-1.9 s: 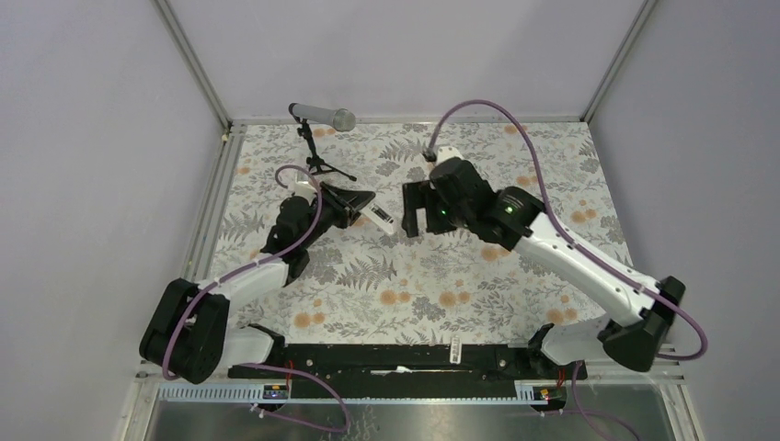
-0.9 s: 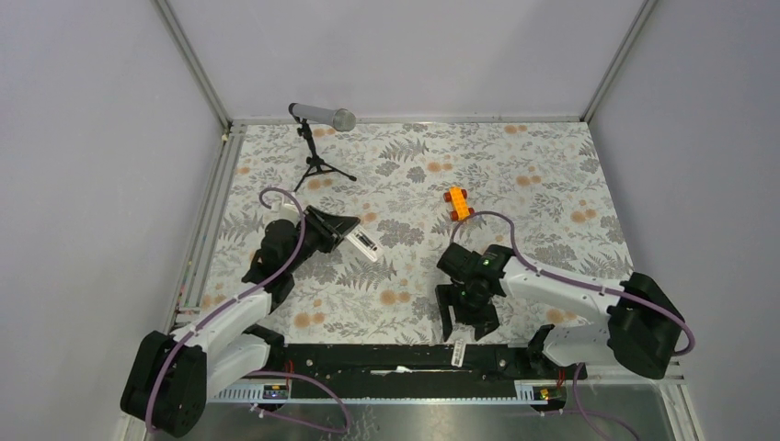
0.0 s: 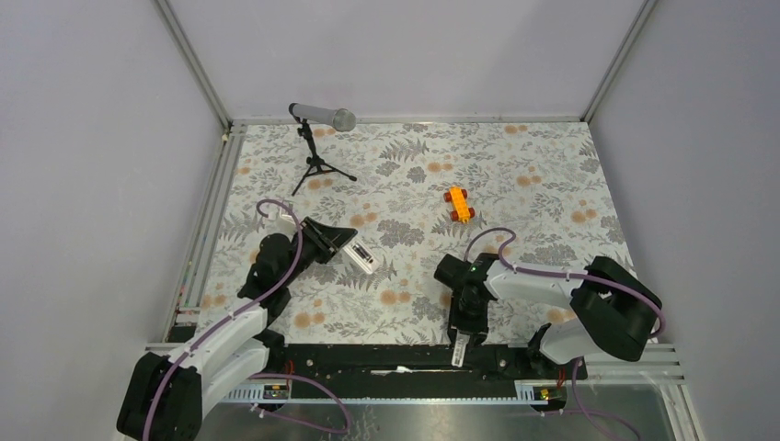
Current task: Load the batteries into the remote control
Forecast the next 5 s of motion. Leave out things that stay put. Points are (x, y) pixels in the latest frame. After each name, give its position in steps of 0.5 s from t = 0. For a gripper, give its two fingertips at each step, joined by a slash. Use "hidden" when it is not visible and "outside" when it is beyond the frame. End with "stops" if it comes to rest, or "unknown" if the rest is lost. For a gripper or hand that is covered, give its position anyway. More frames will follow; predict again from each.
white remote control: (358, 255) (354, 255) (350, 253) (348, 248) (343, 244) (338, 240) (340, 240) (348, 245) stops
small white battery cover: (459, 351) (450, 312) (445, 287) (445, 287) (445, 287) hidden hidden hidden (447, 281) stops
robot's left gripper: (352, 233)/(354, 230) (347, 232)/(349, 230) (342, 232)/(345, 229) (339, 228)/(342, 225) (332, 225)/(334, 222) (328, 220)/(331, 216) (329, 220)/(331, 217) (342, 223)/(345, 221) stops
robot's right gripper: (453, 345)/(467, 348) (444, 312)/(452, 317) (439, 249)/(458, 269) (434, 267)/(452, 256) (445, 294)/(446, 269) (450, 301)/(448, 278) (445, 287)/(444, 279) (447, 287)/(446, 277) (449, 242)/(465, 233) (456, 288)/(472, 289) (455, 283)/(468, 286)

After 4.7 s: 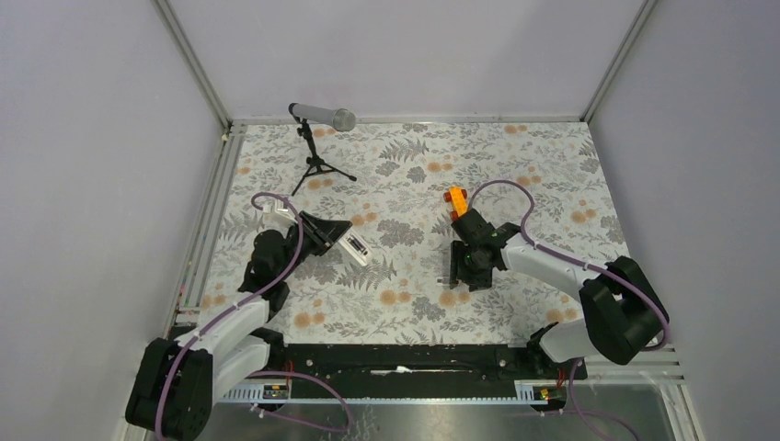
white remote control: (353, 246) (353, 248) (352, 249) (352, 249) (352, 249) (352, 249) (353, 250) (356, 251) (352, 250) (342, 243) (336, 239)
robot's left gripper: (347, 224)/(349, 222) (346, 226)/(348, 224) (346, 227)/(348, 224) (347, 227)/(349, 225) (346, 227)/(349, 224) (346, 228)/(349, 225) (347, 228)/(350, 226) (349, 229)/(352, 227) (346, 227)/(349, 225) (330, 220)/(333, 217) (327, 219)/(330, 216)
robot's right gripper: (452, 286)/(470, 288) (451, 278)/(465, 282) (455, 277)/(461, 279) (451, 281)/(460, 284) (455, 277)/(465, 279) (452, 278)/(456, 280) (453, 280)/(453, 280) (452, 276)/(452, 276) (434, 260)/(452, 257) (439, 273)/(446, 253) (441, 287)/(443, 267)

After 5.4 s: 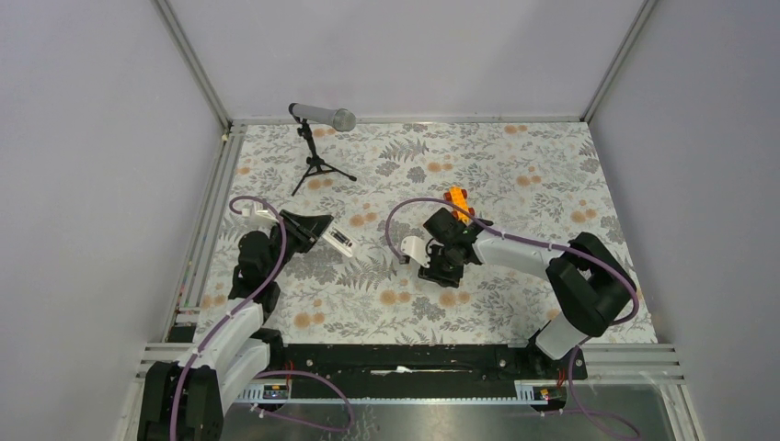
white remote control: (336, 239) (338, 241) (354, 251) (371, 259) (373, 258) (378, 256) (390, 255) (399, 257) stops
robot's left gripper: (328, 219)/(330, 216) (328, 219)/(330, 217) (335, 223)/(337, 220) (369, 240)/(372, 237) (369, 236)/(372, 234) (371, 236)/(374, 234) (389, 233)/(393, 232) (401, 234)/(405, 232) stops
robot's right gripper: (443, 285)/(444, 273) (439, 286)/(440, 277) (438, 283)/(439, 277) (436, 289)/(443, 270) (439, 284)/(442, 276) (439, 283)/(442, 276) (432, 276)/(437, 270) (421, 268)/(428, 264) (414, 261)/(421, 258) stops

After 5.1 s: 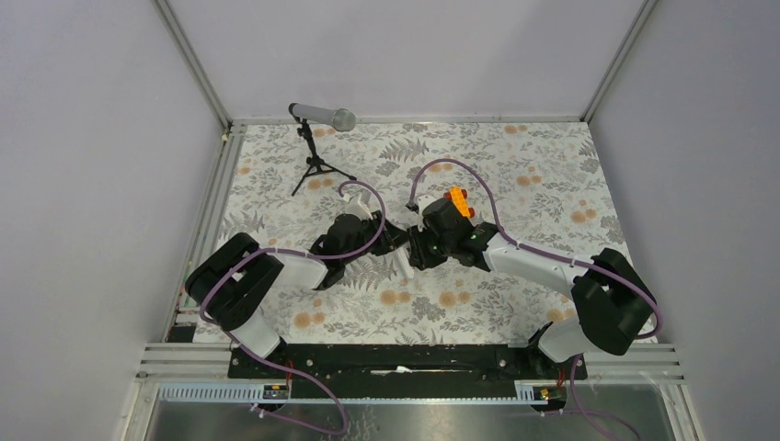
white remote control: (402, 257) (401, 253) (401, 248) (402, 245) (406, 246) (402, 236) (398, 221) (395, 214) (396, 215) (398, 217) (403, 221)
small white battery cover: hidden hidden hidden hidden (412, 253) (408, 242) (405, 226) (402, 218) (404, 220) (406, 221) (410, 226)
robot's left gripper: (407, 236)/(411, 235) (407, 235)/(411, 234) (402, 232)/(405, 229) (403, 229)/(405, 226) (403, 224)/(405, 221) (397, 215)/(397, 212) (390, 201)/(389, 197) (387, 193)/(386, 189) (390, 196)/(389, 191) (393, 195)/(392, 191) (396, 197)/(395, 194)
robot's right gripper: (411, 262)/(418, 258) (409, 261)/(417, 258) (402, 253)/(413, 248) (401, 246)/(420, 237) (396, 242)/(419, 231) (412, 206)/(442, 207) (406, 208)/(427, 221) (402, 207)/(420, 222) (397, 208)/(414, 224) (396, 210)/(412, 227) (396, 202)/(412, 219)

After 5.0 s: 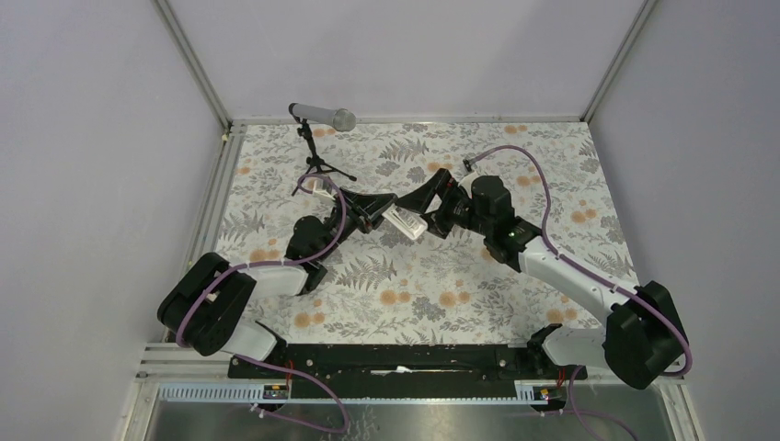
white remote control: (403, 222) (404, 222) (404, 222) (403, 220) (400, 219) (398, 222) (395, 234) (397, 245) (403, 242) (427, 246) (472, 261)
small white battery cover: (411, 227) (411, 227) (412, 227) (410, 225) (408, 224) (405, 228) (400, 242) (401, 255) hidden hidden hidden
robot's left gripper: (396, 198)/(395, 194) (397, 198)/(396, 194) (398, 200)/(396, 196) (397, 198)/(395, 194) (396, 197)/(394, 193) (395, 197)/(394, 194) (394, 214)/(396, 212) (405, 226)/(407, 225) (413, 221)/(413, 220) (394, 219)/(403, 213) (325, 236)/(353, 227)
robot's right gripper: (397, 201)/(412, 218) (395, 208)/(408, 223) (393, 208)/(407, 223) (391, 198)/(406, 211) (402, 217)/(410, 225) (398, 215)/(411, 230) (406, 220)/(420, 222) (404, 247)/(413, 241) (395, 244)/(397, 243) (409, 243)/(413, 243) (470, 263)/(478, 262)

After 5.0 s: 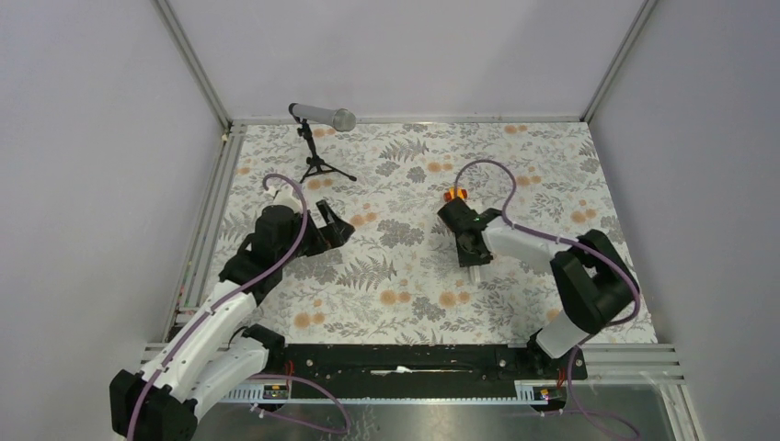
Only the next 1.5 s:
robot's left gripper: (324, 236)/(352, 227) (300, 238)/(332, 227) (272, 234)/(307, 222) (251, 237)/(288, 224)
robot's right gripper: (470, 263)/(478, 262) (444, 266)/(474, 258) (481, 220)/(519, 226) (584, 214)/(626, 237)

